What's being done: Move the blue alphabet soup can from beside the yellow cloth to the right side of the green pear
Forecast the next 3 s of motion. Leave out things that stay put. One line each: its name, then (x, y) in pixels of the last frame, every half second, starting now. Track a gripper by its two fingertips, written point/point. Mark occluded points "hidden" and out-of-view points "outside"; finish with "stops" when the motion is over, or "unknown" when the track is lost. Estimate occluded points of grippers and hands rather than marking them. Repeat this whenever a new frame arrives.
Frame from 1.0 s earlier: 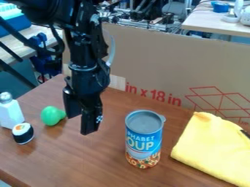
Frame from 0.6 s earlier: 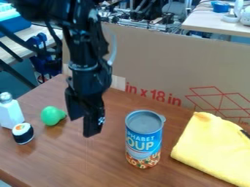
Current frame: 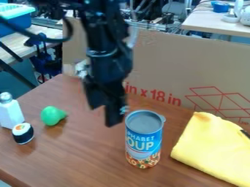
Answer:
blue alphabet soup can: (144, 139) (144, 139) (145, 138) (141, 133) (116, 124) (97, 118) (84, 117)
black robot gripper: (96, 107)/(113, 124) (128, 117)/(148, 133) (141, 121)/(161, 136) (138, 116)/(156, 132) (110, 106)/(126, 121) (88, 101)/(105, 114) (75, 101)/(91, 113)

